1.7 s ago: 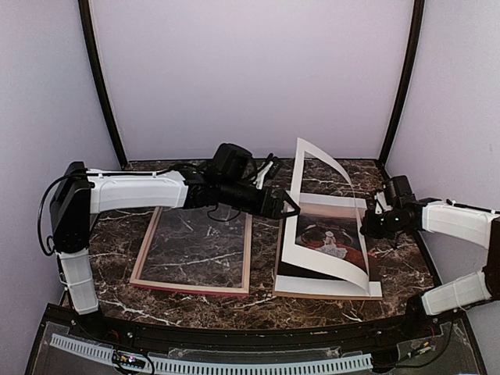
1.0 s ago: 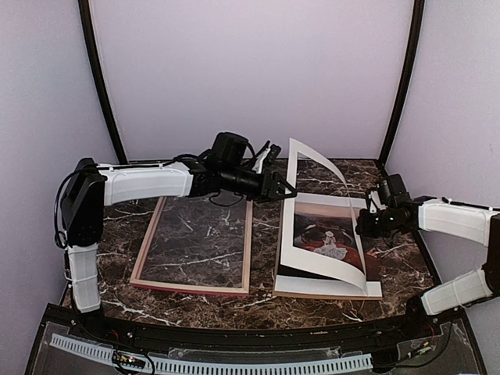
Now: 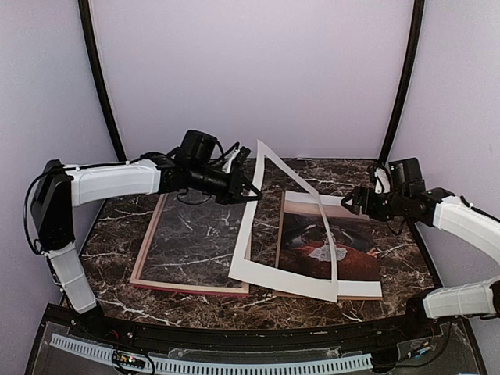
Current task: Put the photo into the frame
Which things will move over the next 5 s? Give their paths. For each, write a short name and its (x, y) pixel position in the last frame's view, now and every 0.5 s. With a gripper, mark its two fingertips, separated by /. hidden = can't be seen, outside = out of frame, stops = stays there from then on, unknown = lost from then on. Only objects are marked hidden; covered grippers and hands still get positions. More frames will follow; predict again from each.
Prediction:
white mat border: (283, 223) (211, 216) (194, 223) (194, 229) (196, 229) (196, 230) (196, 231) stops
robot's left gripper: (260, 197)/(260, 196) (173, 185)/(173, 185) (155, 216)/(156, 216) (155, 216)/(156, 216) (160, 216)/(160, 216) (158, 217)/(162, 217) (152, 218)/(166, 216) (152, 213)/(169, 212) (163, 191)/(181, 191) (170, 190)/(187, 189) (171, 194)/(188, 192)
robot's right gripper: (342, 203)/(362, 209) (336, 208)/(355, 214) (332, 214)/(351, 219) (330, 217)/(349, 222) (329, 218)/(348, 222) (329, 219)/(348, 223) (329, 219)/(348, 223) (333, 220)/(354, 224) stops

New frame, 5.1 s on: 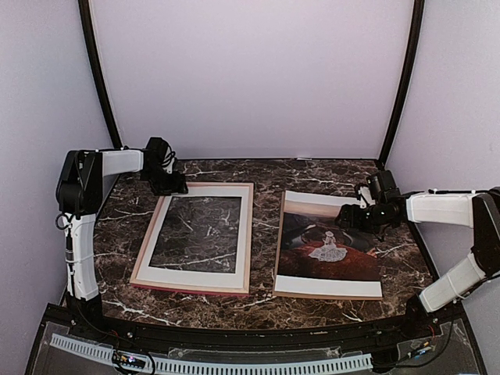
photo of woman in white dress: (327, 243) (327, 243) (327, 243) (327, 243) (327, 243) (327, 243) (327, 242) (327, 241) (327, 239) (327, 236) (326, 232)
robot's left gripper: (171, 194)/(188, 192) (174, 177)/(191, 174) (223, 196)/(241, 195) (272, 236)/(290, 236) (280, 241)/(298, 241) stops
robot's right gripper: (335, 222)/(357, 226) (358, 223)/(380, 230) (360, 230)/(381, 239) (359, 231)/(379, 240) (357, 231)/(376, 239) (358, 232)/(374, 239) (359, 234)/(373, 241) (360, 232)/(373, 238) (360, 228)/(372, 234) (361, 222)/(370, 230) (361, 217)/(367, 225)

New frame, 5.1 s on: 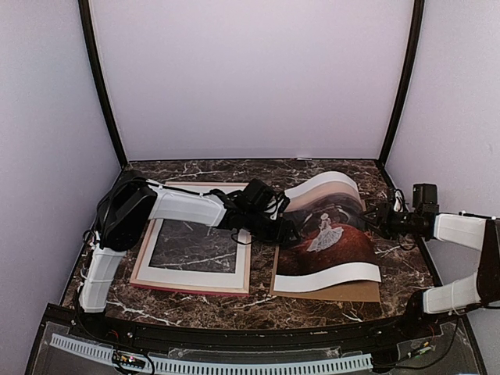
photo of woman in white dress: (326, 231) (327, 240) (328, 239) (340, 226) (351, 199) (327, 191) (296, 209) (287, 226) (284, 234) stops
robot's left gripper: (283, 242)/(299, 242) (283, 242)/(299, 241) (283, 241)/(299, 241) (284, 241)/(300, 241) (281, 229)/(301, 229) (252, 204)/(273, 200) (222, 194)/(240, 182) (218, 205)/(235, 190) (224, 216)/(240, 202) (229, 220)/(243, 206) (232, 220)/(243, 210)
robot's right gripper: (360, 215)/(366, 224) (359, 215)/(364, 224) (362, 221)/(364, 224) (368, 218)/(368, 218) (385, 156)/(385, 157) (311, 178)/(311, 177) (269, 209)/(270, 209) (254, 217)/(255, 216) (248, 228)/(250, 227) (246, 234)/(248, 234) (241, 239)/(244, 238)

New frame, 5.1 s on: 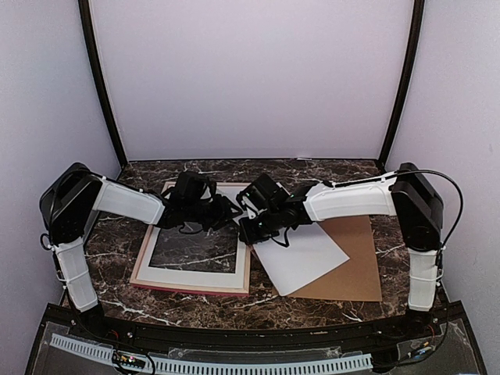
photo of woman in white dress: (282, 237) (277, 235) (266, 231) (225, 226) (197, 233) (193, 231) (196, 230) (198, 230) stops
robot's left gripper: (234, 219)/(242, 212) (235, 213)/(236, 213) (231, 199)/(231, 199) (196, 188)/(196, 188) (172, 205)/(173, 205) (172, 198)/(173, 198) (175, 198)/(175, 198) (176, 197)/(176, 197) (173, 198)/(177, 197) (165, 197)/(176, 195) (155, 190)/(171, 188)
robot's right gripper: (240, 239)/(243, 238) (233, 240)/(246, 237) (238, 217)/(263, 212) (279, 220)/(304, 215) (284, 229)/(308, 222) (282, 234)/(306, 227) (282, 239)/(306, 232) (282, 240)/(306, 233) (282, 240)/(306, 233) (283, 240)/(307, 233) (290, 237)/(317, 230)

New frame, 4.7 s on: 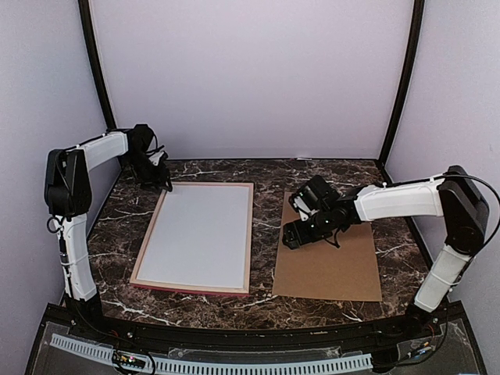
brown backing board: (327, 246) (327, 246) (327, 246) (327, 246) (327, 246) (325, 245) (320, 237) (315, 230) (314, 226) stops
robot's left gripper: (159, 191)/(171, 190) (154, 184)/(172, 182) (210, 195)/(228, 196) (265, 235)/(288, 240) (276, 244)/(299, 248) (276, 244)/(300, 246) (269, 238)/(293, 239) (264, 235)/(289, 237) (265, 237)/(290, 237) (275, 236)/(298, 234) (284, 233)/(306, 231)
robot's right gripper: (285, 241)/(309, 234) (307, 229)/(335, 224) (353, 230)/(379, 236) (356, 235)/(380, 246) (353, 233)/(375, 245) (353, 231)/(373, 243) (353, 229)/(367, 240) (354, 206)/(363, 215) (354, 197)/(360, 205) (347, 186)/(352, 194) (335, 176)/(340, 184)

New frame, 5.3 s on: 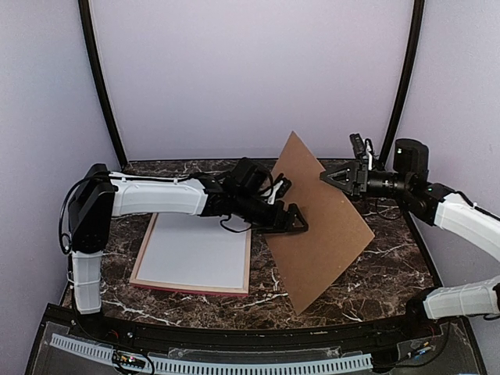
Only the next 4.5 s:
brown backing board: (312, 223) (300, 223) (286, 224) (271, 227) (264, 235) (270, 245) (276, 253) (276, 256) (275, 258) (271, 258)
robot's left gripper: (284, 231)/(307, 228) (275, 208)/(298, 204) (260, 182)/(281, 173) (252, 182)/(271, 172) (240, 191)/(251, 186) (237, 207)/(240, 206) (246, 213)/(248, 212) (247, 215)/(248, 214) (245, 220)/(249, 217) (248, 225)/(250, 223)
robot's right gripper: (321, 177)/(325, 184) (302, 178)/(304, 185) (283, 189)/(287, 195) (273, 192)/(277, 198) (275, 193)/(281, 199) (283, 198)/(291, 204) (309, 222)/(325, 228) (320, 250)/(340, 256) (314, 247)/(331, 254) (311, 246)/(328, 254)

